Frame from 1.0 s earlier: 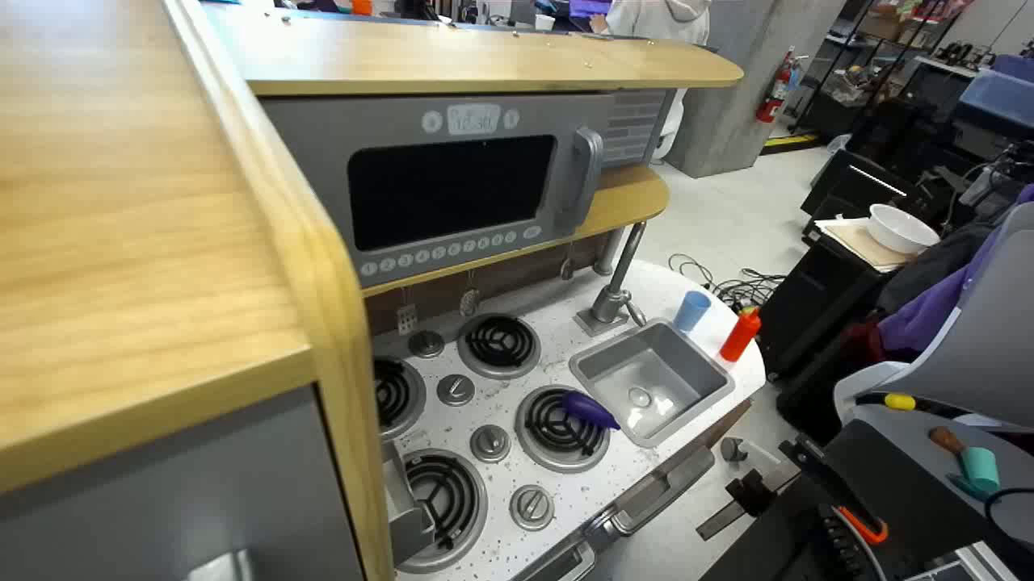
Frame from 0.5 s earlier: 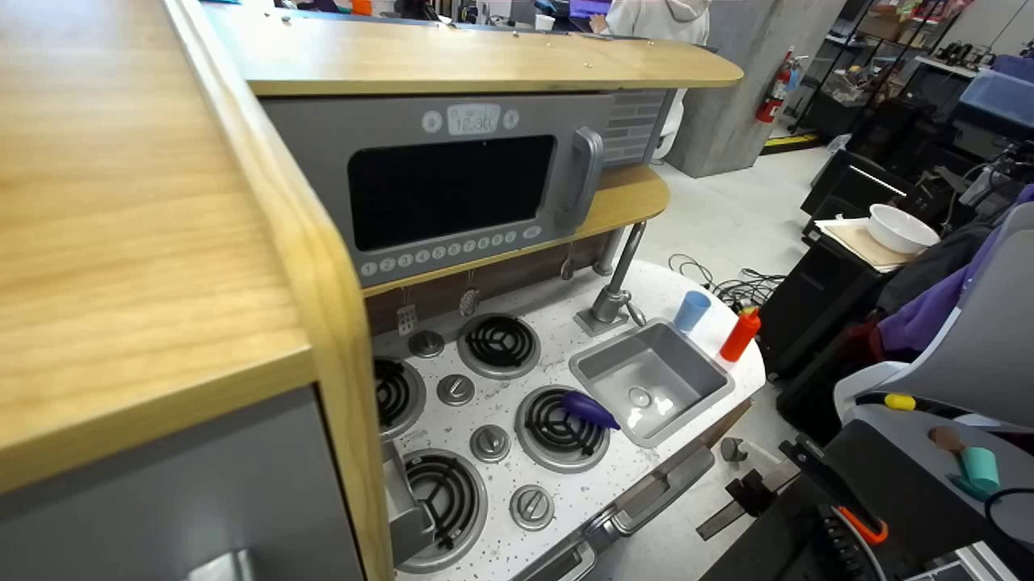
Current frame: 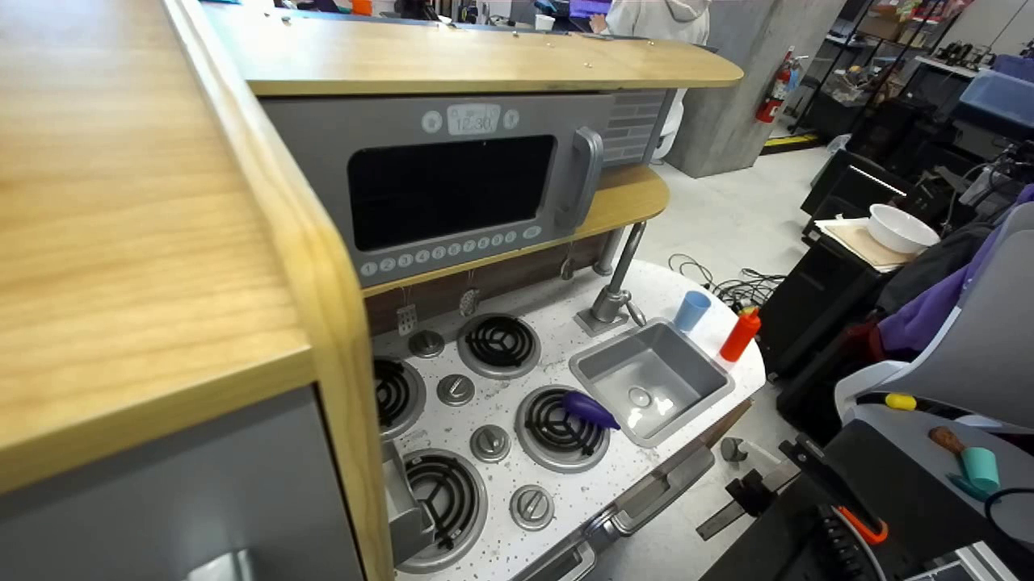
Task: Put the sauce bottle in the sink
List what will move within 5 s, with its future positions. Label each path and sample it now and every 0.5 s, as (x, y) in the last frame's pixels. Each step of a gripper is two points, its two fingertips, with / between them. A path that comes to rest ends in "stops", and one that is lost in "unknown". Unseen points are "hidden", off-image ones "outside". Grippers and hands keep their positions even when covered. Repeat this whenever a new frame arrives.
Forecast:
gripper: outside outside (984, 63)/(900, 53) (882, 160)/(822, 164) (838, 239)/(789, 249) (812, 275)/(773, 291) (783, 298)/(748, 316) (774, 307)/(742, 326) (770, 324)/(739, 344) (756, 326)/(735, 340) (743, 331)/(732, 340)

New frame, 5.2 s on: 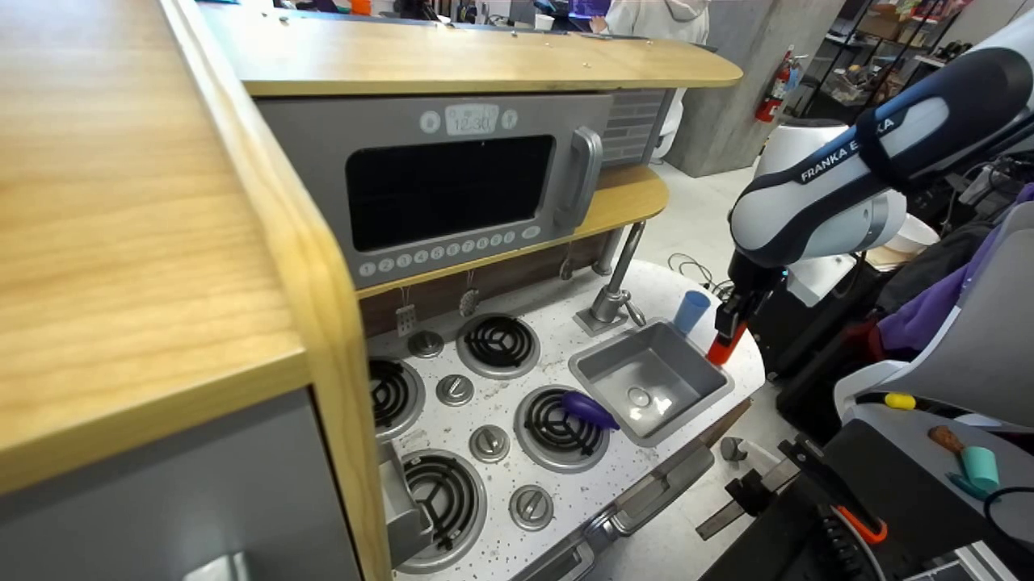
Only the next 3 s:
red sauce bottle: (727, 339) (707, 356) (689, 365) (667, 364) (656, 359) stops
gripper: (735, 334)/(726, 343) (715, 350)/(706, 361) (698, 360)/(689, 370) (672, 361)/(661, 371) (665, 353)/(653, 362) (666, 352)/(653, 362) (687, 347)/(660, 370)

